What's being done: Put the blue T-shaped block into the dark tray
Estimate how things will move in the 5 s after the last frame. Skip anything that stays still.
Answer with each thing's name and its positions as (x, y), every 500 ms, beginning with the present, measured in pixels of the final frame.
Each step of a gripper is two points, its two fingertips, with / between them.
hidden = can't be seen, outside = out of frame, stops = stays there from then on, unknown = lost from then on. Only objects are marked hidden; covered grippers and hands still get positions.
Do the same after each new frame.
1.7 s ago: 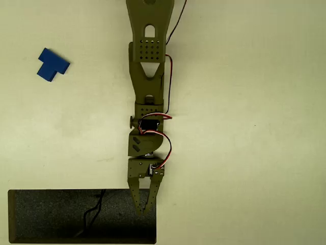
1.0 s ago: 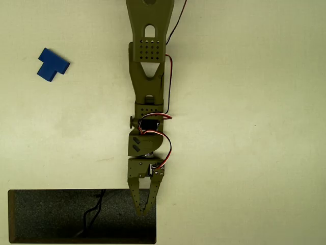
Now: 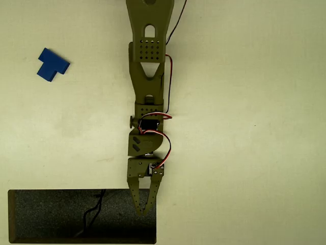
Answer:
blue T-shaped block: (52, 64) (52, 64) (52, 64) (52, 64) (52, 64) (52, 64) (53, 67) (54, 81) (57, 100) (59, 124) (61, 141)
olive green gripper: (139, 215)/(144, 215) (121, 175)/(125, 176) (102, 136)/(107, 137) (91, 88)/(96, 89) (76, 50)/(81, 50) (66, 40)/(71, 40) (45, 32)/(50, 33) (46, 60)/(50, 60) (47, 86)/(51, 87) (50, 111)/(54, 112) (46, 127)/(50, 128)

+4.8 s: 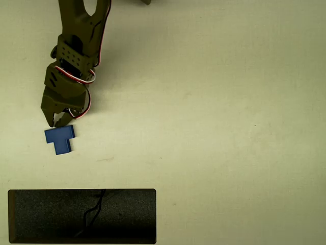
blue T-shaped block: (61, 139) (62, 143) (63, 148) (78, 168) (87, 182) (87, 185) (88, 188) hidden hidden hidden hidden
olive green gripper: (52, 126)/(56, 127) (38, 127)/(42, 128) (24, 129)/(28, 129) (53, 152)/(57, 152) (74, 168)/(78, 168) (82, 172)/(86, 172) (90, 176)/(94, 176) (91, 199)/(95, 199) (103, 211)/(108, 211) (128, 216)/(132, 216) (129, 215)/(134, 215)

